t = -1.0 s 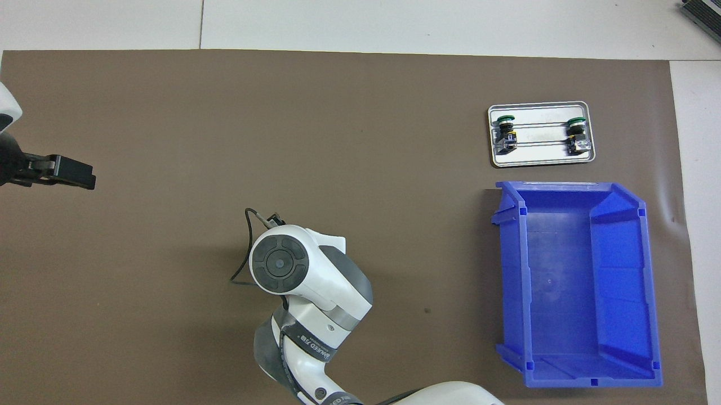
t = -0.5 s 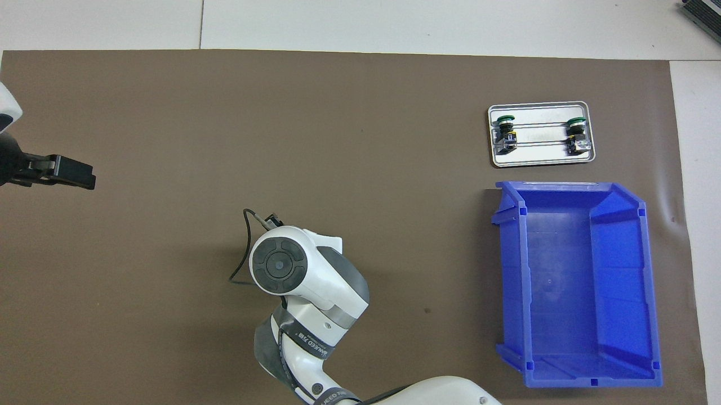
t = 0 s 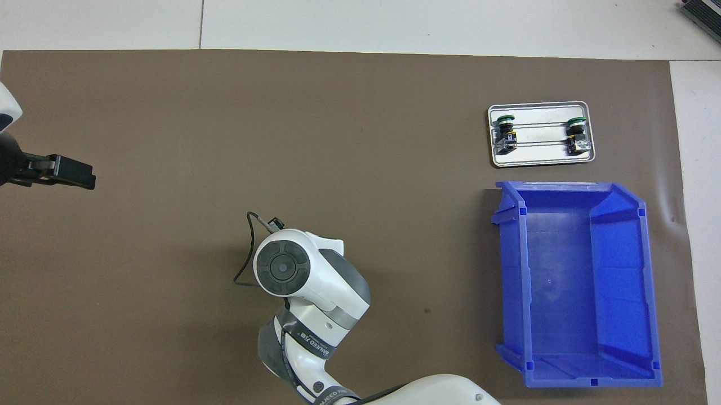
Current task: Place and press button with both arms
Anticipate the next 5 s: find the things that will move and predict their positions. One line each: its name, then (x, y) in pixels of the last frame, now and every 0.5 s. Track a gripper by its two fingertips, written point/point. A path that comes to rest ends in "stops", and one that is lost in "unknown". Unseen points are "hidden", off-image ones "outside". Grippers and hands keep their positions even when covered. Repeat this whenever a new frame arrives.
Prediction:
green push button: hidden hidden hidden hidden (590, 214) (564, 235) (559, 239) stops
robot's right gripper: (307, 256)/(290, 235) (306, 243)/(295, 232) (391, 210)/(376, 201) (564, 187)/(544, 182) (587, 213)/(571, 211) (567, 236)/(552, 235) (561, 238)/(544, 236) (596, 218)/(555, 213) (681, 210)/(627, 204) outside/(662, 188) (711, 197)/(647, 192)

